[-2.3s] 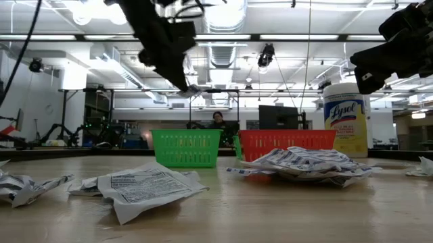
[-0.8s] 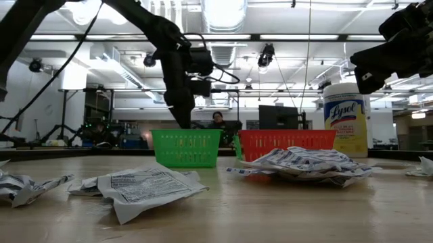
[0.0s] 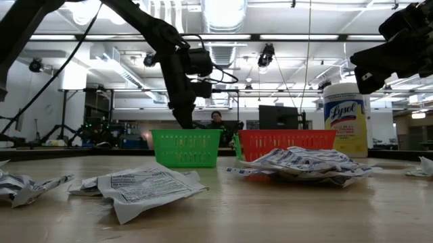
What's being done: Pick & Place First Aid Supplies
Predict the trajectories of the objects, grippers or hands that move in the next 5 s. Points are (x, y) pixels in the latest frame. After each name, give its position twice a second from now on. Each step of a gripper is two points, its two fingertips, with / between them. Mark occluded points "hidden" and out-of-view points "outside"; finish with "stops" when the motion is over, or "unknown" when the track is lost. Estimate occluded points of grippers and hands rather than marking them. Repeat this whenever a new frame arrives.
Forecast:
robot's left gripper: (190, 133)/(191, 133) (173, 110)/(176, 108) (124, 107)/(128, 104) (94, 118)/(97, 111) (72, 110)/(59, 100) (67, 95)/(36, 81) (65, 93)/(31, 80) (72, 97)/(43, 84) (73, 115)/(38, 101) (141, 123)/(122, 118) (189, 127)/(182, 123)

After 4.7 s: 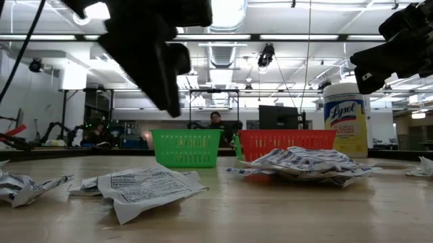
small white packet: (176, 176) (176, 176) (176, 176) (176, 177) (172, 175) (171, 174) (171, 174) (171, 174) (172, 176) (172, 176) (164, 174)
robot's left gripper: (174, 112)/(163, 106) (193, 140)/(189, 137) (183, 152)/(167, 155) (190, 167)/(175, 175) (188, 158)/(174, 168) (188, 146)/(173, 154) (183, 156)/(163, 165) (188, 150)/(168, 160) (178, 179)/(169, 184) (173, 181)/(172, 182) (173, 146)/(171, 146)

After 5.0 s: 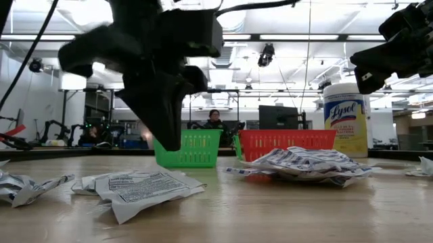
small white packet: (164, 174) (164, 174) (164, 174) (164, 174) (162, 165) (172, 133) (204, 60) (213, 63) (204, 99) hidden hidden
robot's left gripper: (173, 146)/(171, 146) (182, 149)/(175, 151) (178, 163)/(176, 165) (174, 182)/(171, 188) (175, 184)/(174, 185) (179, 121)/(179, 121) (216, 19)/(216, 19) (226, 61)/(226, 61) (211, 100)/(211, 100) (204, 122)/(204, 122) (203, 136)/(203, 136)

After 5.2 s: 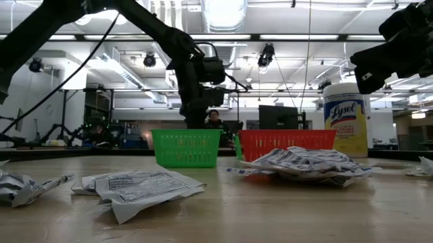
robot's left gripper: (201, 140)/(201, 140) (203, 136)/(205, 136) (192, 103)/(195, 101) (158, 99)/(164, 96) (135, 88)/(142, 81) (124, 80)/(124, 70) (96, 76)/(81, 60) (109, 67)/(92, 45) (124, 82)/(106, 62) (145, 87)/(129, 73) (144, 112)/(131, 102)

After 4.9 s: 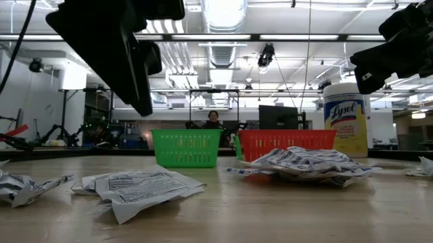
large white packet with black print: (144, 190) (144, 190) (144, 190) (140, 190) (124, 187) (113, 185) stops
small white printed packet: (101, 184) (101, 184) (101, 185) (101, 186) (97, 184) (95, 181) (95, 181) (95, 181) (97, 179) (98, 178) (102, 175)
robot's left gripper: (145, 108)/(132, 97) (130, 137)/(117, 132) (126, 156)/(112, 154) (125, 178)/(112, 181) (122, 165)/(110, 171) (126, 144)/(115, 146) (141, 149)/(116, 158) (138, 156)/(109, 164) (145, 158)/(125, 163) (140, 172)/(120, 177) (129, 175)/(124, 176)

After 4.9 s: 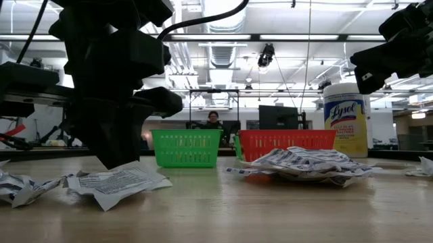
large white packet with black print: (116, 184) (116, 184) (110, 185) (103, 188) stops
small white printed packet: (101, 176) (106, 172) (115, 173) (119, 149) (113, 114) (205, 53) (218, 60) (205, 87) (191, 113) hidden hidden
robot's left gripper: (130, 175)/(123, 176) (127, 174)/(127, 174) (133, 163)/(133, 163) (134, 139)/(134, 139) (117, 121)/(117, 121) (220, 37)/(220, 37) (223, 68)/(223, 68) (203, 89)/(203, 89) (195, 109)/(195, 109) (196, 128)/(196, 128) (197, 134)/(197, 134)

